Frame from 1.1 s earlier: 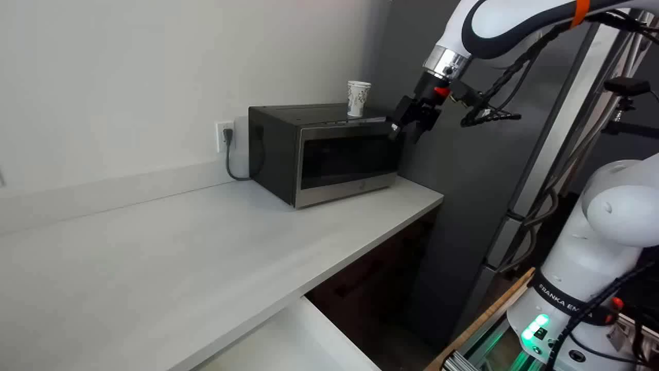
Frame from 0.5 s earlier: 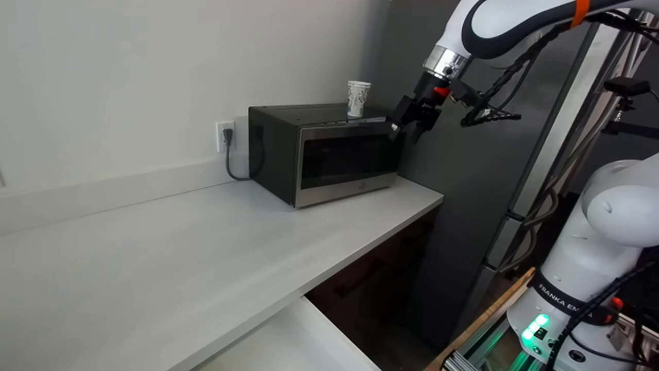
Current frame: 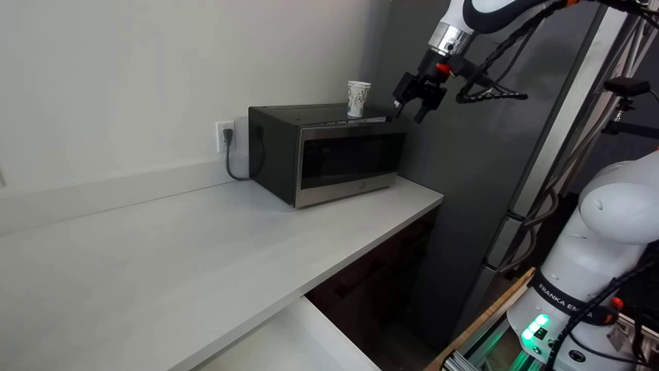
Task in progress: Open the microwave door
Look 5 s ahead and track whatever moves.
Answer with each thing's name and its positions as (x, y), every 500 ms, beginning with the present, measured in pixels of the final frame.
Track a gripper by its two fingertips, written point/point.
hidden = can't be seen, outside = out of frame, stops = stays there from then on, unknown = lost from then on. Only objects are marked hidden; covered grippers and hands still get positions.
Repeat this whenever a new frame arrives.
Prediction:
gripper: (416, 122)/(395, 117) (435, 89)/(412, 83) (437, 82)/(416, 83) (435, 85)/(415, 87) (429, 93)/(411, 94) (410, 102)/(403, 102) (402, 110)/(402, 109) (398, 118)/(398, 118) (396, 120)/(396, 120) (400, 123)/(400, 123) (408, 128)/(408, 128)

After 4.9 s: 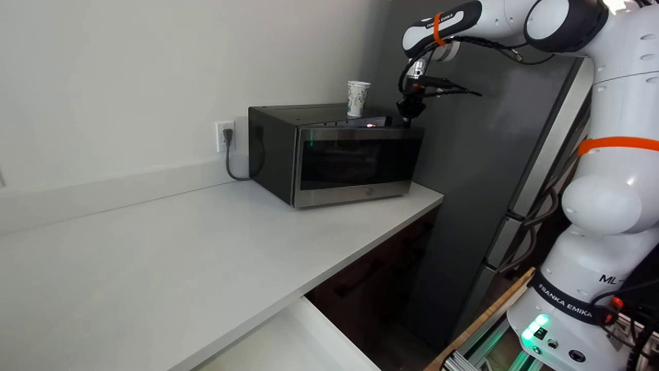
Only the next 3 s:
microwave door: (357, 165) (367, 170) (375, 178) (379, 188) (375, 201) (368, 208) (374, 201)
gripper: (408, 128)/(408, 128) (408, 127)/(407, 127) (411, 117)/(407, 116) (409, 96)/(395, 95) (409, 94)/(392, 93) (395, 113)/(379, 114) (388, 132)/(374, 136)

